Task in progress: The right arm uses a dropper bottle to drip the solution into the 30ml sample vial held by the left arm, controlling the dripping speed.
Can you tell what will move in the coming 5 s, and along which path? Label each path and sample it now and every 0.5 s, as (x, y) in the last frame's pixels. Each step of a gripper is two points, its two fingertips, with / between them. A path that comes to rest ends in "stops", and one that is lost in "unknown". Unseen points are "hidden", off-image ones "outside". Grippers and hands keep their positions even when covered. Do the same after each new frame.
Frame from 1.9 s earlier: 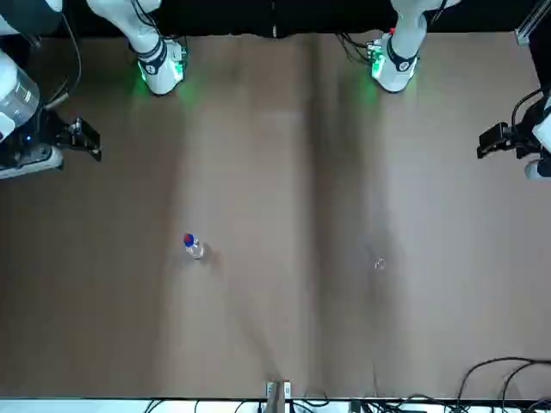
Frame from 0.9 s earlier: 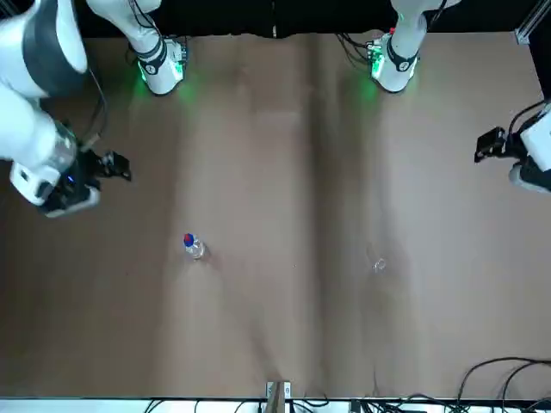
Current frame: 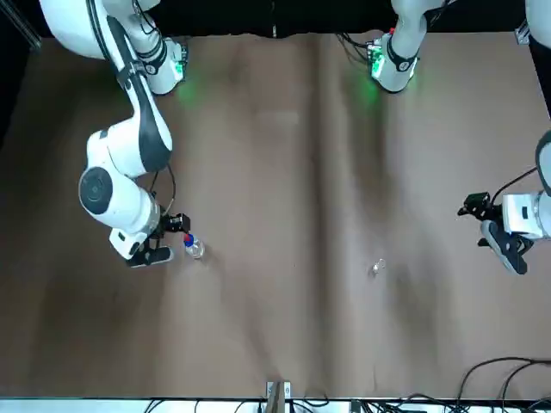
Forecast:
right gripper: (458, 214)/(478, 244) (446, 243)/(463, 278) (430, 250)/(439, 288) (406, 247)/(411, 284) (392, 245)/(395, 281) (382, 246)/(384, 280) (379, 247)/(380, 281) (378, 248)/(378, 279) (375, 250)/(375, 276) stops

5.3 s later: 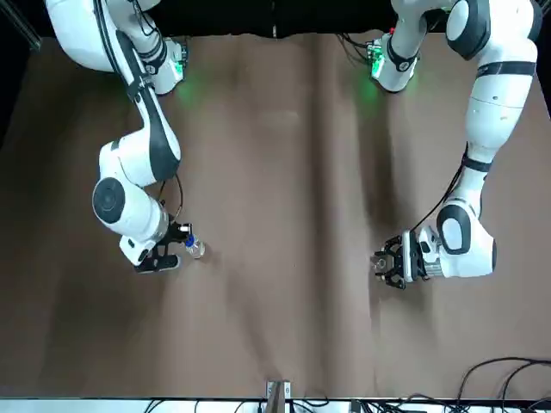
dropper with red bulb: (189, 239) (187, 236) (184, 234) (182, 232) (182, 230) (184, 229) (186, 227) (196, 222) (207, 216) (216, 213) (223, 213)
clear glass sample vial: (379, 265) (379, 265) (379, 265) (378, 265) (368, 265) (341, 257) (313, 249) hidden hidden hidden hidden
left gripper: (188, 238)/(188, 235) (184, 235)/(184, 232) (181, 234)/(181, 230) (179, 231)/(179, 228) (180, 229)/(180, 226) (182, 227)/(182, 224) (183, 225)/(184, 222) (193, 220)/(194, 217) (203, 215)/(204, 212) (212, 212)/(213, 208) (219, 211)/(220, 208)
right gripper: (375, 254)/(375, 274) (375, 257)/(375, 272) (374, 259)/(375, 271) (372, 259)/(373, 271) (363, 259)/(363, 272) (338, 251)/(337, 264) (313, 244)/(312, 256) (294, 232)/(294, 244) (275, 220)/(276, 232) (262, 212)/(263, 223) (258, 211)/(260, 222)

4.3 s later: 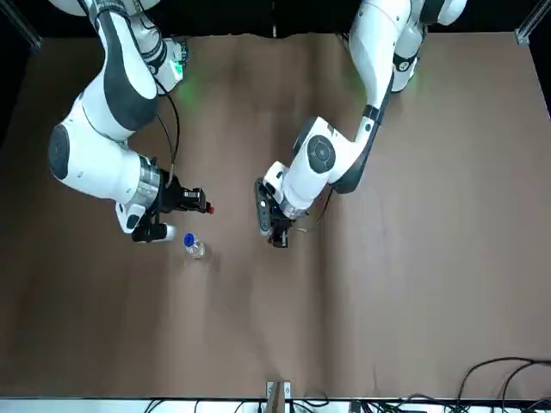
dropper with red bulb: (214, 213) (221, 213) (228, 213) (235, 213) (240, 213) (242, 215) stops
left gripper: (210, 212)/(211, 208) (217, 211)/(218, 208) (224, 211)/(225, 208) (231, 211)/(232, 207) (236, 212)/(237, 208) (238, 214)/(239, 210) stops

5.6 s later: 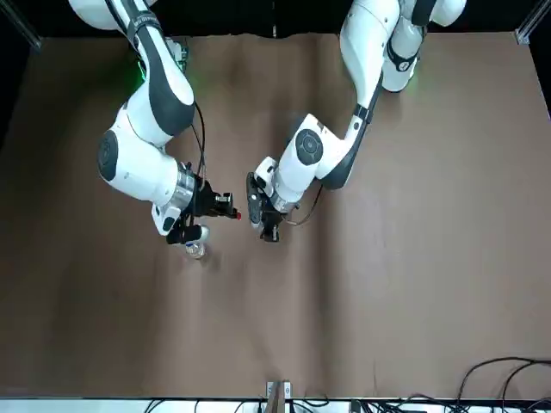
dropper with red bulb: (241, 218) (232, 224) (221, 230) (198, 235) (184, 237) (180, 237) (179, 237) (179, 237) (181, 237) stops
clear glass sample vial: hidden hidden hidden hidden (319, 274) (335, 279) (356, 286) (361, 287) (355, 283) (352, 281) (351, 281)
left gripper: (238, 218)/(238, 214) (228, 224)/(229, 220) (217, 229)/(218, 226) (195, 234)/(196, 231) (181, 237)/(182, 233) (177, 237)/(178, 234) (176, 237)/(177, 233) (177, 237)/(178, 233) (179, 237)/(180, 233) stops
right gripper: (254, 211)/(257, 222) (258, 215)/(260, 227) (265, 222)/(267, 234) (291, 245)/(291, 257) (312, 264)/(310, 277) (332, 274)/(331, 288) (351, 281)/(351, 295) (355, 281)/(356, 295) (348, 276)/(350, 290) (345, 272)/(346, 288) (344, 268)/(346, 290)

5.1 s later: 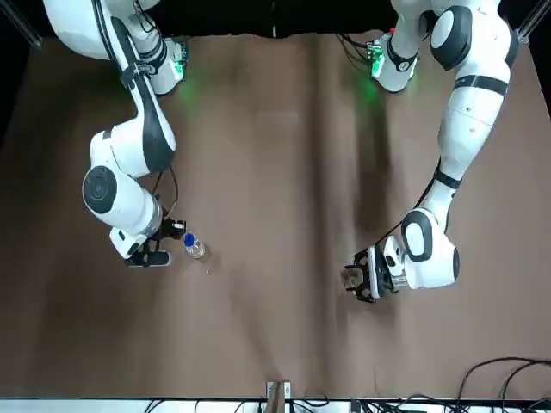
left gripper: (182, 238)/(182, 235) (184, 239)/(185, 236) (184, 240)/(185, 235) (184, 242)/(186, 234) (151, 223)/(151, 217) (108, 171)/(109, 165) (91, 143)/(92, 137) stops
right gripper: (344, 268)/(346, 290) (352, 266)/(354, 299) (370, 258)/(379, 288) (392, 248)/(409, 272) (421, 218)/(440, 231) (435, 191)/(444, 197) (435, 182)/(437, 187) (438, 183)/(440, 189) (441, 184)/(442, 190) (446, 183)/(448, 188) (450, 182)/(452, 187)

